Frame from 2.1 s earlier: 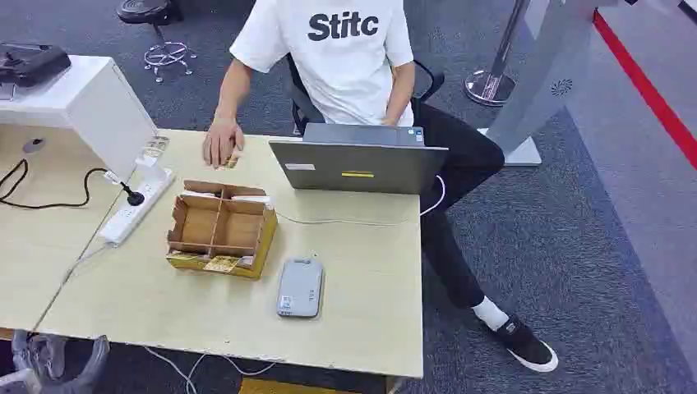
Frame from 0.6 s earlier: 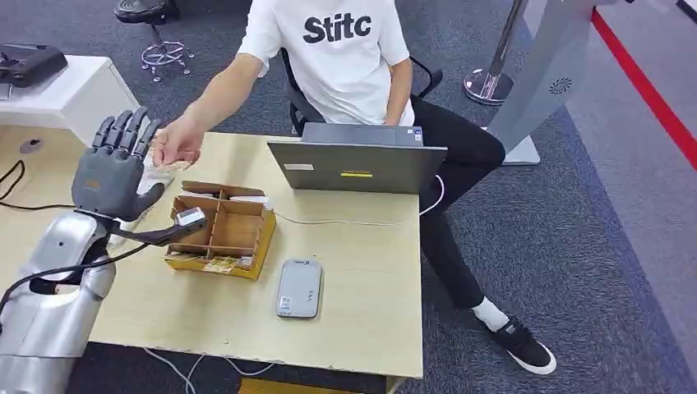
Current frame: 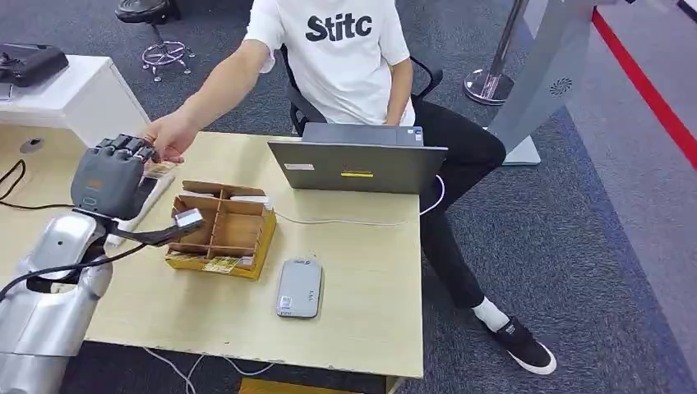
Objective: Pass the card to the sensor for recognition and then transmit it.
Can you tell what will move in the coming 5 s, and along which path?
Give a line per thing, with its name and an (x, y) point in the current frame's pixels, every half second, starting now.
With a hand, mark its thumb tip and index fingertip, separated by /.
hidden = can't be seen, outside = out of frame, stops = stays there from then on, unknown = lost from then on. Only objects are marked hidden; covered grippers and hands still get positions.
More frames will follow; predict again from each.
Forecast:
tan patterned card: (159, 168) (204, 192) (269, 237) (293, 257) hidden hidden (247, 217) (201, 167) (223, 160) (244, 155) (251, 161)
grey robot hand: (154, 176)/(153, 159) (200, 197)/(202, 187) (265, 241)/(269, 231) (290, 263)/(295, 254) (289, 273)/(294, 263) (284, 270)/(287, 260) (250, 222)/(250, 212) (195, 177)/(191, 161) (196, 189)/(184, 146) (209, 212)/(193, 146) (256, 267)/(250, 200)
human hand: (156, 160)/(174, 162) (182, 157)/(189, 163) (217, 162)/(206, 169) (223, 178)/(205, 185) (223, 168)/(200, 176) (226, 158)/(203, 166) (229, 156)/(213, 161) (212, 163)/(203, 173) (224, 156)/(218, 164) (236, 152)/(232, 159) (245, 158)/(239, 166)

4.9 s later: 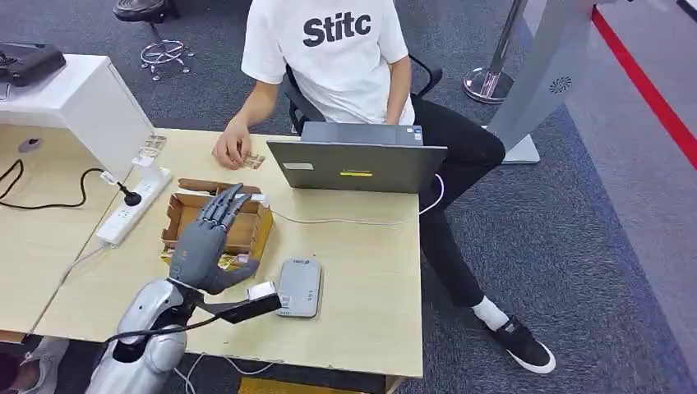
tan patterned card: (217, 261) hidden (217, 261) (217, 261) (217, 261) (217, 261) (217, 261) (218, 259) (217, 260) (201, 217) (195, 204)
grey robot hand: (256, 262)/(248, 196) (257, 284)/(258, 218) (229, 284)/(244, 230) (215, 279)/(229, 225) (202, 274)/(215, 220) (207, 276)/(218, 221) (213, 279)/(222, 222) (215, 267)/(217, 255) (215, 264)/(216, 256) (197, 223)/(198, 213) (194, 213)/(194, 202)
human hand: (245, 158)/(239, 165) (246, 158)/(240, 167) (244, 159)/(239, 167) (241, 150)/(232, 156) (237, 140)/(225, 146) (237, 162)/(223, 171) (236, 183)/(220, 197) (236, 183)/(220, 197) (236, 183)/(221, 197) (235, 183)/(222, 197) (214, 190)/(205, 199)

